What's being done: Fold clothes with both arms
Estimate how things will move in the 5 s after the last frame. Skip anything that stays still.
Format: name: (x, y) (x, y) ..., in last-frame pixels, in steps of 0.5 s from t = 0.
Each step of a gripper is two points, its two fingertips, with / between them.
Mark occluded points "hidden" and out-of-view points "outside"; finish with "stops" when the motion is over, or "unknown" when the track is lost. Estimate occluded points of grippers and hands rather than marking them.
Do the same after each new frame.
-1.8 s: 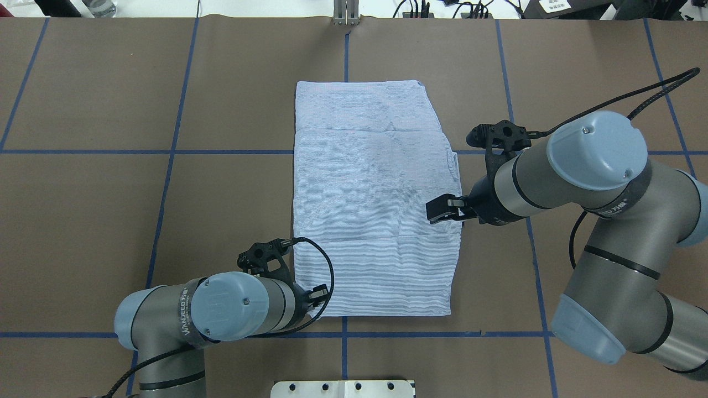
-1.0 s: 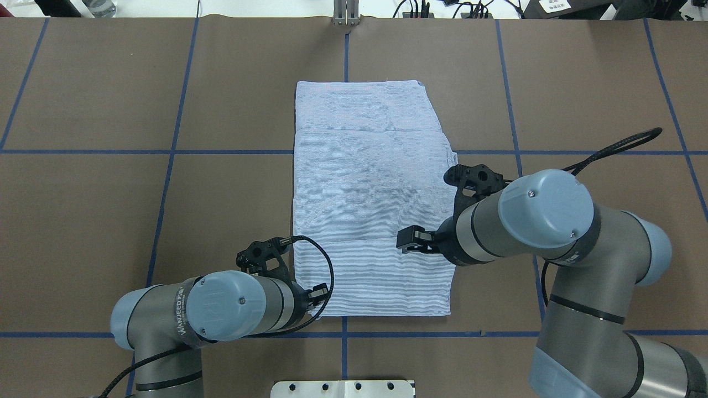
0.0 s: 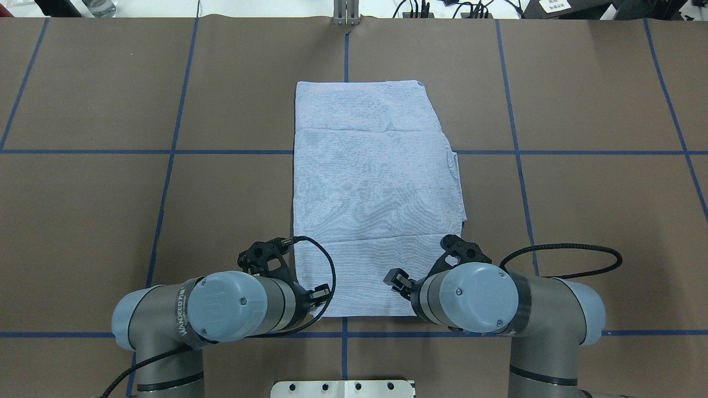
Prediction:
light blue striped shirt: (375, 201) (375, 201) (375, 201) (375, 201) (375, 202) (376, 203) (376, 205) (376, 208) (375, 212) (375, 216) (372, 267)
robot's left gripper: (313, 303)/(314, 303) (314, 304)/(315, 304) (314, 304)/(314, 304) (313, 304)/(314, 304) (315, 304)/(315, 303) (314, 304)/(315, 304) (313, 304)/(314, 303) (314, 303)/(314, 303) (317, 302)/(317, 302) (313, 310)/(314, 310) (302, 359)/(303, 359)
robot's right gripper: (397, 287)/(434, 313) (405, 296)/(442, 321) (407, 304)/(444, 329) (408, 301)/(442, 324) (410, 301)/(443, 323) (411, 303)/(441, 322) (416, 306)/(429, 314) (415, 305)/(416, 305) (414, 306)/(415, 306) (424, 325)/(425, 326) (430, 363)/(432, 364)

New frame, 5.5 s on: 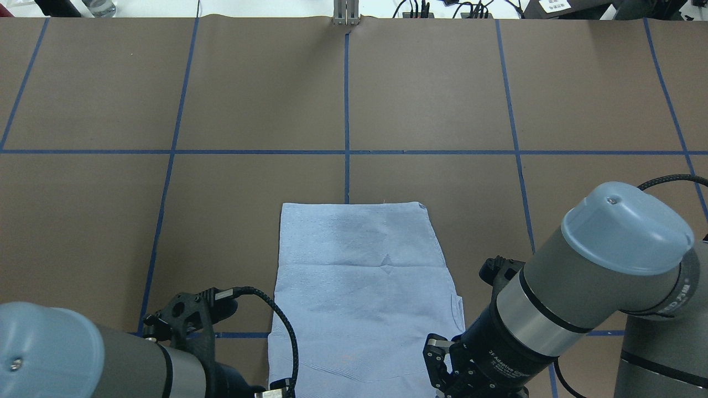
light blue striped shirt: (364, 317) (359, 307) (361, 289) (361, 289) (361, 288) (359, 285) stops
robot's left gripper: outside (273, 390)/(274, 389) (288, 335)/(289, 335) (290, 280)/(290, 280) (295, 244)/(296, 244) (294, 236)/(295, 236) (293, 236)/(293, 236) (292, 237)/(293, 236) (261, 223)/(293, 203) (244, 215)/(284, 195) (265, 235)/(305, 216)
robot's right gripper: outside (428, 370)/(430, 372) (410, 302)/(411, 303) (414, 281)/(415, 282) (408, 266)/(409, 267) (394, 238)/(395, 239) (395, 228)/(396, 229) (383, 219)/(402, 232) (373, 201)/(410, 227) (379, 188)/(417, 211) (396, 176)/(435, 197)

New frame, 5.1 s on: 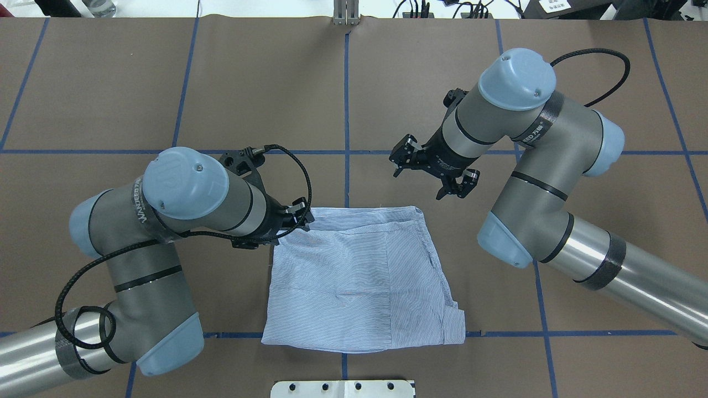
robot's left gripper: (273, 241)/(309, 225) (303, 263)/(303, 263) (308, 255)/(308, 255) (304, 228)/(304, 228) (303, 205)/(303, 205) (284, 164)/(285, 163) (213, 123)/(243, 115) (89, 86)/(133, 89) outside outside outside
robot's right gripper: (397, 175)/(436, 195) (401, 170)/(440, 190) (405, 164)/(444, 185) (414, 160)/(453, 182) (417, 160)/(455, 182) (432, 136)/(471, 158) (479, 112)/(520, 127) (569, 95)/(614, 96) (681, 113)/outside outside outside

